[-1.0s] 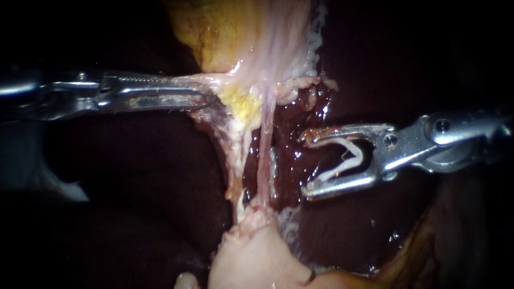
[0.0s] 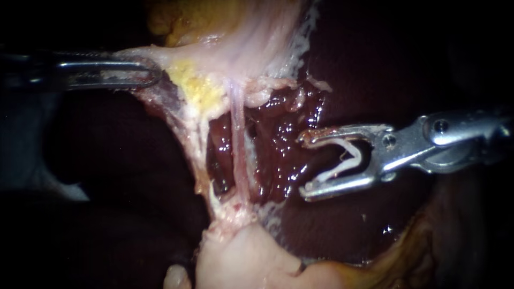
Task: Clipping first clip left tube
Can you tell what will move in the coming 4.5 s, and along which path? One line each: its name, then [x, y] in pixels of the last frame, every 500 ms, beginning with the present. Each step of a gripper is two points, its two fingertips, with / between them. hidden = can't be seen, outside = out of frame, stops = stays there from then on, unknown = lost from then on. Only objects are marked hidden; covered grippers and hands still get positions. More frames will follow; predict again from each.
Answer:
white surgical clip: [341, 159] [287, 188] [260, 191] [242, 197] [230, 206] [211, 218] [198, 236] [192, 244] [187, 239] [186, 238]
right gripper: [300, 139]/[302, 193] [249, 168]/[250, 221] [224, 174]/[226, 223] [207, 182]/[211, 228] [196, 193]/[200, 238] [177, 202]/[182, 246] [164, 221]/[169, 266] [160, 233]/[163, 269] [157, 238]/[158, 250] [157, 237]/[158, 246]

